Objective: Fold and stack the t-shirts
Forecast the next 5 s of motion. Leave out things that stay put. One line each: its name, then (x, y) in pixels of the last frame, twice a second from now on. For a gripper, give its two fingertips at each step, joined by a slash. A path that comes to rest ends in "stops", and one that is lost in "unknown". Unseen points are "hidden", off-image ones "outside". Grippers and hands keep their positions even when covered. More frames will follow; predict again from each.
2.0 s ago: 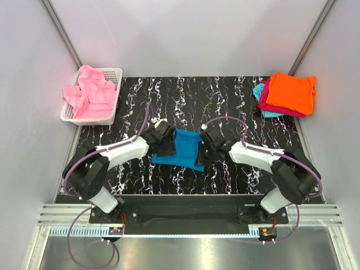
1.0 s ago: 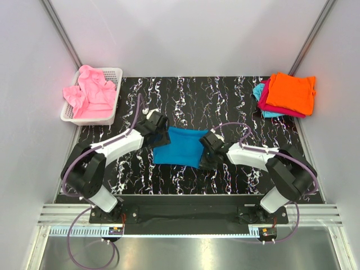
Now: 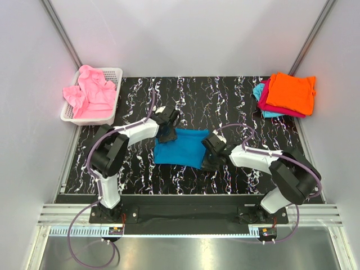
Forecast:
folded blue t-shirt: (180, 147) (179, 143) (177, 143) (177, 143) (177, 143) (178, 141) (180, 137) stops
robot's left gripper: (165, 141)/(172, 139) (162, 136)/(169, 134) (152, 132)/(160, 129) (154, 142)/(162, 139) (158, 140)/(166, 137) (157, 135)/(165, 132) (153, 142)/(161, 140) (150, 143)/(157, 140) (143, 142)/(152, 138) (141, 142)/(150, 138) (139, 144)/(148, 140)
robot's right gripper: (203, 169)/(203, 169) (205, 172)/(205, 172) (218, 172)/(218, 172) (195, 137)/(201, 137) (187, 129)/(192, 129) (194, 128)/(197, 128) (195, 122)/(197, 122) (196, 118)/(199, 118) (200, 120)/(211, 122) (202, 129)/(211, 133) (198, 129)/(203, 133)

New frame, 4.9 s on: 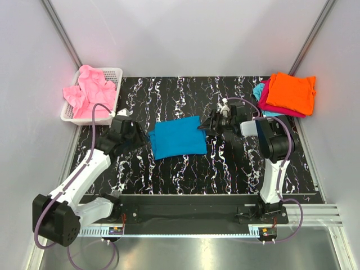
folded blue t-shirt: (179, 137) (177, 138) (177, 138) (193, 121) (216, 105) (258, 90) (279, 85) (289, 84) (291, 87) (291, 90) (291, 91)
robot's left gripper: (139, 144)/(148, 140) (138, 144)/(147, 140) (135, 144)/(145, 140) (133, 144)/(143, 139) (133, 143)/(143, 139) (135, 145)/(145, 140) (136, 145)/(146, 141) (137, 145)/(147, 140) (138, 145)/(148, 140) (140, 142)/(151, 137) (136, 137)/(153, 131)
robot's right gripper: (198, 129)/(203, 133) (194, 131)/(198, 134) (196, 137)/(196, 137) (212, 114)/(212, 114) (230, 97)/(230, 97) (271, 75)/(271, 75) (297, 85)/(297, 85) (313, 72)/(313, 72) (301, 81)/(316, 83) (291, 82)/(307, 85) (243, 92)/(258, 93)

